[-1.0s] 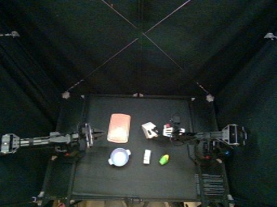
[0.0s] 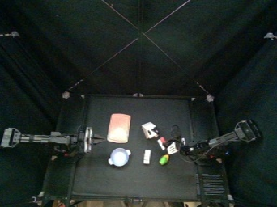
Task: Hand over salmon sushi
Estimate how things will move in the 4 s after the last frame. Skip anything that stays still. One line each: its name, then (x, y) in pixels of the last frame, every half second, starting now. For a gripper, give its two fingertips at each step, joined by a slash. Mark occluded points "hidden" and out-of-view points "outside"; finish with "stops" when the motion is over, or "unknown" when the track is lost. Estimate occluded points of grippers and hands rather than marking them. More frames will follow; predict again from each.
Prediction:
salmon sushi: (163, 143) (155, 152) (141, 154) (131, 153) (127, 154) stops
robot's left gripper: (105, 138)/(105, 144) (106, 136)/(105, 146) (110, 141)/(107, 152) (117, 143)/(115, 154) (121, 147)/(118, 158) (124, 149)/(121, 160) stops
robot's right gripper: (162, 143)/(166, 141) (156, 154)/(159, 150) (142, 157)/(145, 151) (132, 155)/(134, 150) (127, 157)/(130, 151) stops

